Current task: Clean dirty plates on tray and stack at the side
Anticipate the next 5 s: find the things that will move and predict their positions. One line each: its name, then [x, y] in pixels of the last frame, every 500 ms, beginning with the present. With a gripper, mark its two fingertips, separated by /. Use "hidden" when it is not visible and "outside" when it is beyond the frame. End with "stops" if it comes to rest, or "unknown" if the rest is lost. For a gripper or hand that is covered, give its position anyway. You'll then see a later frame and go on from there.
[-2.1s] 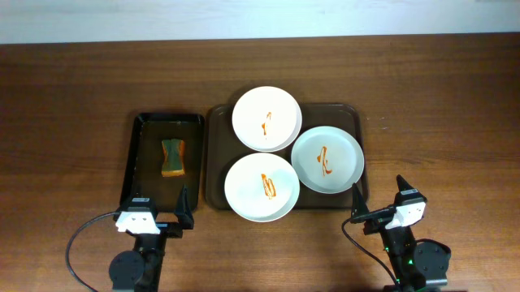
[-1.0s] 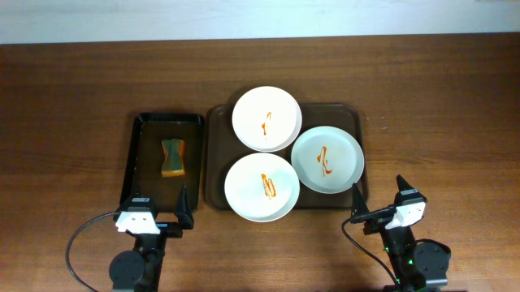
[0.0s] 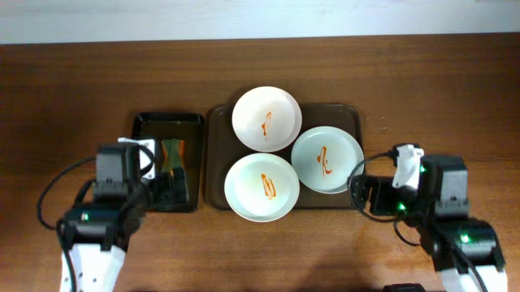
green and orange sponge: [173, 157] [173, 157] [173, 157] [173, 157] [174, 157] [183, 162] [192, 153] [179, 124] [171, 101] [163, 82] [160, 92]
robot's left gripper: [139, 179]/[182, 174] [150, 148]/[186, 144] [154, 149]/[183, 145] [161, 154]/[182, 151] [172, 154]/[172, 154] [184, 165]/[184, 165] [199, 158]/[199, 158] [171, 109]/[171, 109] [168, 93]/[168, 93] [155, 78]/[155, 78] [153, 88]/[153, 88]
robot's right gripper: [348, 180]/[385, 181] [300, 191]/[317, 191] [296, 194]/[298, 194] stops

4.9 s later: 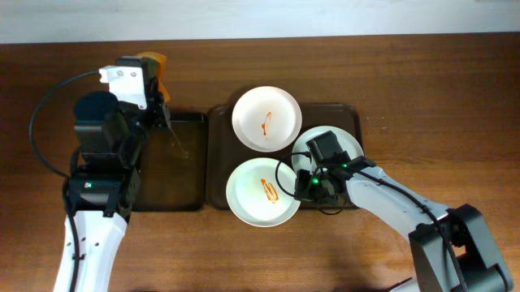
green and orange sponge: [154, 77] [184, 151] [232, 169] [279, 187] [274, 189] [253, 182] [215, 161] [179, 154] stops
cream white plate: [263, 192] [263, 192] [263, 192] [263, 192] [264, 194] [264, 195] [271, 192] [284, 159] [276, 138] [319, 131] [409, 136]
robot's left gripper: [150, 76]/[150, 76] [185, 148]/[185, 148] [260, 170]/[260, 170] [282, 186]/[282, 186] [286, 194]/[286, 194] [257, 178]/[257, 178] [213, 156]/[213, 156] [176, 151]/[176, 151] stops
robot's right gripper: [299, 195]/[299, 195] [299, 195]/[299, 195] [299, 195]/[299, 195] [299, 195]/[299, 195] [300, 196]/[300, 196] [300, 197]/[300, 197] [308, 187]/[308, 187] [311, 142]/[311, 142] [301, 133]/[301, 133] [365, 130]/[365, 130] [446, 160]/[446, 160]

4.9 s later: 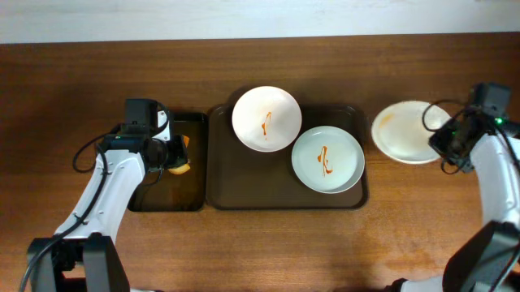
green and orange sponge: [180, 154] [180, 154] [180, 154] [180, 154] [202, 157] [224, 160] [237, 161] [197, 154] [175, 155] stops
cream white plate: [411, 132] [403, 151] stops
pinkish white plate: [266, 119] [266, 119] [262, 125] [258, 131] [254, 141] [250, 152] [247, 161] [261, 142] [269, 126] [289, 116] [389, 130]
robot's left gripper: [176, 152]/[176, 152] [176, 152]/[176, 152] [176, 152]/[176, 152] [176, 152]/[176, 152] [227, 146]/[227, 146] [259, 166]/[259, 166] [232, 158]/[232, 158] [193, 144]/[193, 144] [166, 149]/[166, 149] stops
robot's right gripper: [447, 154]/[447, 154] [394, 138]/[409, 147] [300, 111]/[318, 107] [288, 128]/[288, 128] [279, 157]/[279, 157] [280, 158]/[280, 158] [280, 159]/[280, 159] [288, 146]/[288, 146] [293, 114]/[293, 114] [306, 108]/[306, 108] [434, 137]/[434, 137]

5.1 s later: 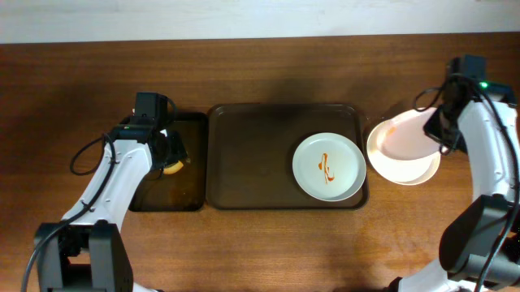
green and orange sponge: [173, 157] [173, 157] [173, 157] [173, 158] [174, 159] [170, 144] [165, 118] [172, 103] [230, 133] [288, 163] [287, 166]
pinkish white plate: [413, 134] [402, 150] stops
pale blue plate: [329, 167] [329, 167] [329, 167] [308, 168] [287, 170] [279, 169] stops
robot's left gripper: [167, 152]/[167, 152] [167, 153]/[167, 153] [167, 153]/[167, 153] [168, 154]/[168, 154] [174, 161]/[174, 161] [170, 134]/[170, 134] [153, 98]/[153, 98] [155, 99]/[155, 99] [265, 138]/[265, 138] [303, 165]/[303, 165] [288, 168]/[288, 168]
robot's right gripper: [452, 144]/[452, 144] [416, 149]/[434, 158] [354, 186]/[366, 190] [328, 177]/[328, 177] [314, 177]/[315, 177] [313, 165]/[313, 165] [314, 165]/[314, 165] stops

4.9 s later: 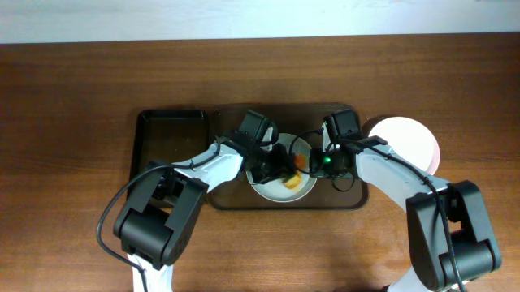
green and orange sponge: [294, 171] [257, 143] [230, 143] [184, 151] [183, 152] [183, 153] [178, 153] [175, 153] [177, 157] stops
pale blue plate: [281, 168] [281, 168] [288, 166] [323, 155] [323, 164] [340, 148] [390, 140] [403, 150] stops
robot's left gripper: [293, 169]/[293, 169] [255, 150]/[255, 150] [242, 145]/[242, 145] [180, 147]/[180, 147] [180, 150]/[180, 150] [180, 150]/[180, 150] [173, 149]/[173, 149] [172, 146]/[172, 146] [163, 149]/[186, 150] [144, 169]/[185, 164] [124, 190]/[171, 184]
robot's right gripper: [315, 169]/[316, 169] [316, 169]/[316, 169] [317, 171]/[317, 171] [358, 148]/[358, 148] [357, 146]/[357, 146] [375, 137]/[375, 137] [441, 156]/[442, 157] [403, 152]/[424, 167] [355, 155]/[378, 160] [334, 165]/[372, 166] [365, 185]/[410, 184]

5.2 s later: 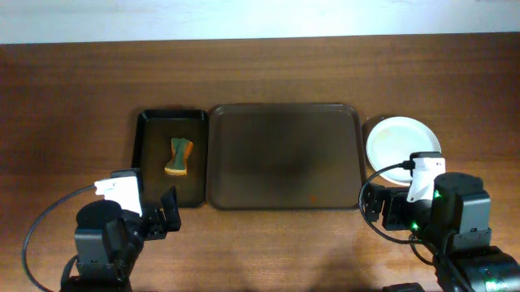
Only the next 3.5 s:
robot's left gripper: [123, 191]/[170, 186] [123, 192]/[170, 186] [123, 192]/[170, 186] [123, 192]/[170, 186] [124, 192]/[170, 187] [134, 183]/[180, 184] stops
robot's right gripper: [365, 185]/[410, 184] [379, 170]/[427, 167] [359, 183]/[400, 179] stops

